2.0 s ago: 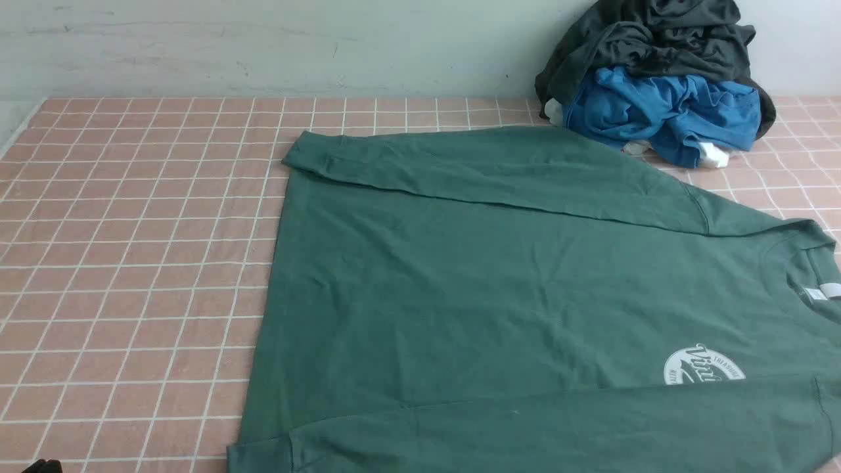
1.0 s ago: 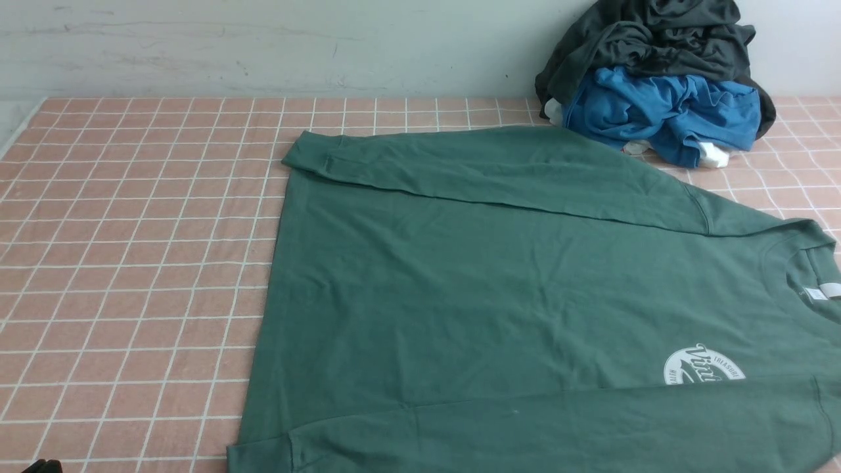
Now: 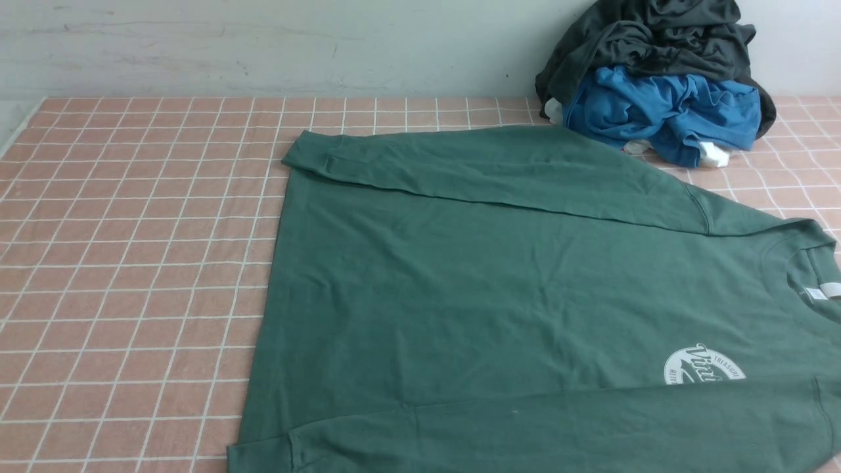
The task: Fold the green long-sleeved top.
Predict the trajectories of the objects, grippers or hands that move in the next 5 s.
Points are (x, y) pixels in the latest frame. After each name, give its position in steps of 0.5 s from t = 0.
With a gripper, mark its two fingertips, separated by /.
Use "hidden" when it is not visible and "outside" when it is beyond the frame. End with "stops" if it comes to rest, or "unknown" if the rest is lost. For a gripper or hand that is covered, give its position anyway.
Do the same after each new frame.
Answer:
robot's left gripper: outside outside (139, 358)/(140, 358) (212, 441)/(249, 447) (242, 453)/(246, 453) (242, 268)/(242, 268) (265, 223)/(279, 227) (274, 158)/(313, 157) (289, 155)/(312, 152) (278, 138)/(279, 139) (267, 186)/(268, 186)
robot's right gripper: outside outside (752, 327)/(752, 326) (621, 387)/(621, 387) (611, 388)/(612, 388) (629, 379)/(629, 379) (694, 329)/(694, 329) (681, 323)/(681, 323) (633, 310)/(633, 310) (625, 325)/(625, 325) (658, 343)/(659, 343)

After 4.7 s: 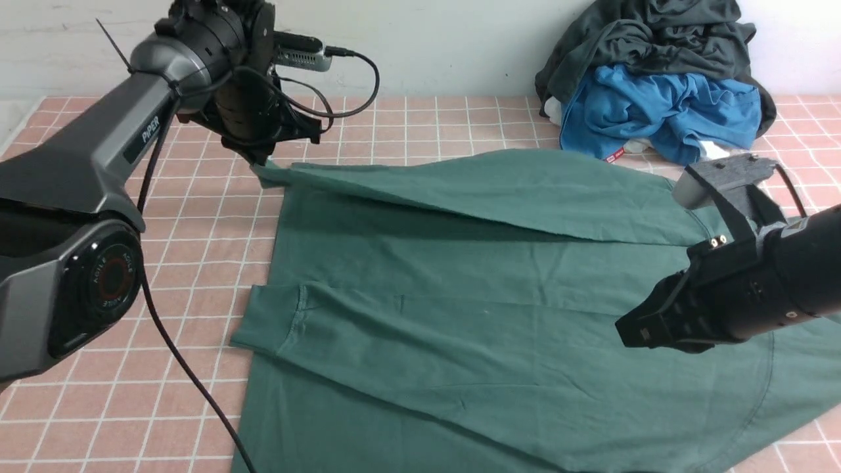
robot's left gripper: (258, 159)/(259, 159) (247, 223)/(248, 223) (250, 306)/(266, 312) (228, 220)/(278, 241) (133, 257)/(193, 288) (144, 341)/(195, 374) (163, 344)/(212, 377) (184, 320)/(232, 352) (217, 322)/(257, 375) (179, 420)/(224, 466) (227, 312)/(250, 314)
robot's right gripper: (627, 334)/(627, 334) (689, 341)/(690, 341) (687, 341)/(687, 341) (673, 244)/(692, 239) (683, 252)/(713, 242) (696, 248)/(697, 248) (732, 206)/(735, 205) (636, 169)/(653, 165) (586, 172)/(587, 172) (573, 99)/(579, 98) (528, 133)/(536, 130)

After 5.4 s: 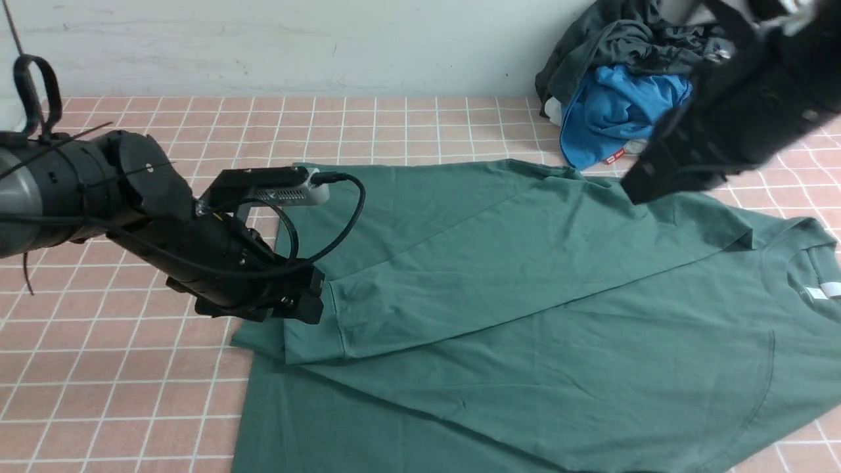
green long-sleeved top: (523, 325) (523, 325) (523, 325) (523, 325) (523, 325) (523, 325) (521, 327) (520, 328) (520, 328) (516, 327) (495, 266)
robot's left gripper: (271, 312)/(317, 315) (316, 320)/(319, 320) (269, 316)/(279, 319) (279, 429)/(314, 463) outside outside (197, 454)/(197, 456) (197, 434)/(198, 435) (203, 432)/(204, 433) (206, 436)/(207, 437) (200, 240)/(202, 241)
robot's right gripper: (633, 187)/(642, 183) (771, 255)/(784, 248) (733, 320)/(745, 314) (733, 325)/(745, 319) (734, 336)/(745, 331) (735, 336)/(746, 330) (773, 434)/(789, 414) (784, 462)/(793, 412) outside/(781, 439) (780, 424)/(780, 423) (770, 246)/(770, 245)

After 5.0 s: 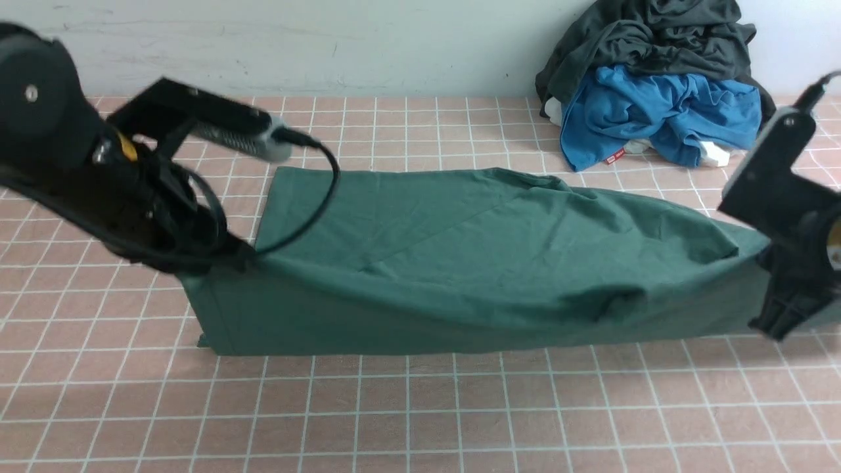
green long-sleeved top: (494, 267) (502, 253) (503, 248) (504, 248) (505, 248) (505, 248) (505, 248) (509, 249) (523, 246) (521, 241) (475, 252)
robot's left gripper: (199, 256)/(200, 257) (256, 163)/(257, 163) (241, 134)/(269, 140) (252, 142)/(259, 145) (236, 20)/(236, 20) (108, 131)/(108, 131) (116, 309)/(116, 309) (89, 258)/(89, 258) (10, 310)/(10, 310) (45, 295)/(45, 295) (52, 299)/(52, 299)
robot's right gripper: (774, 258)/(775, 257) (694, 188)/(694, 188) (679, 179)/(701, 167) (556, 244)/(557, 244) (556, 149)/(561, 148) (740, 125)/(754, 124) (788, 259)/outside (768, 280)/(807, 282) outside (584, 75)/(586, 75) (370, 189)/(377, 189)

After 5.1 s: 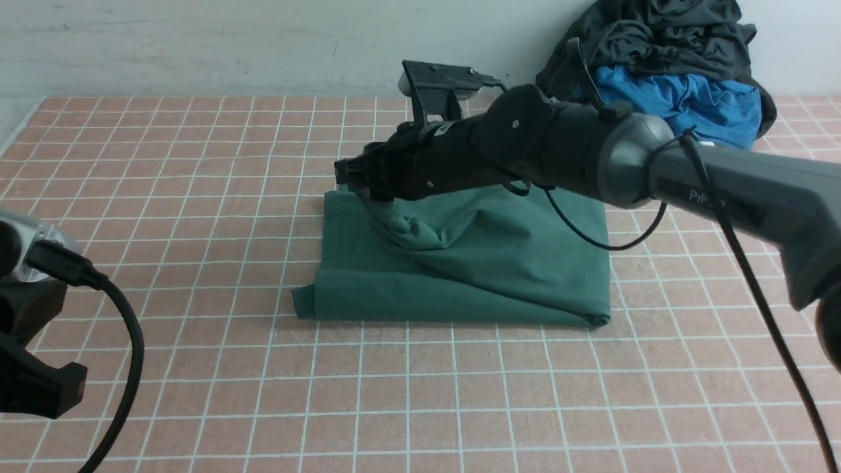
robot's left gripper: (48, 292)/(49, 292) (14, 293)/(15, 293) (10, 276)/(10, 276) outside outside outside outside outside outside stops
robot's right gripper: (347, 175)/(363, 175) (355, 176)/(373, 168) (326, 264)/(326, 264) (471, 223)/(471, 223) (585, 316)/(585, 315) (624, 214)/(625, 214) (735, 286)/(736, 285) (753, 419)/(753, 419) outside outside outside

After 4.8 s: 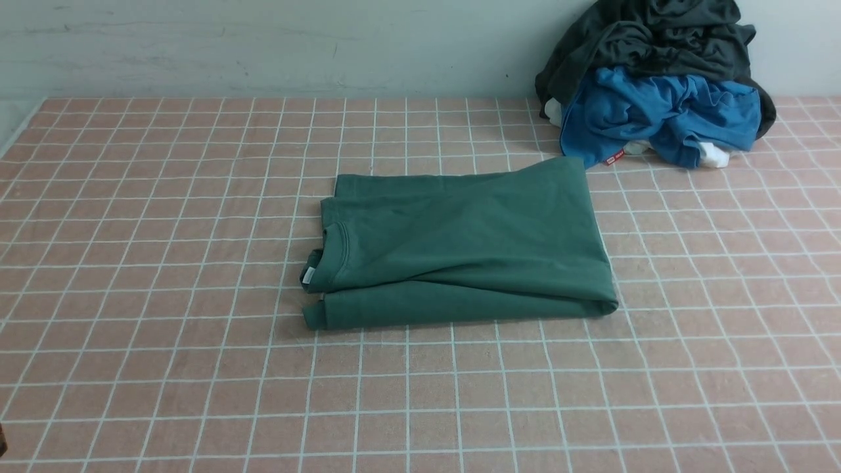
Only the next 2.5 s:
robot's left gripper: outside outside (30, 467)/(30, 467) stops

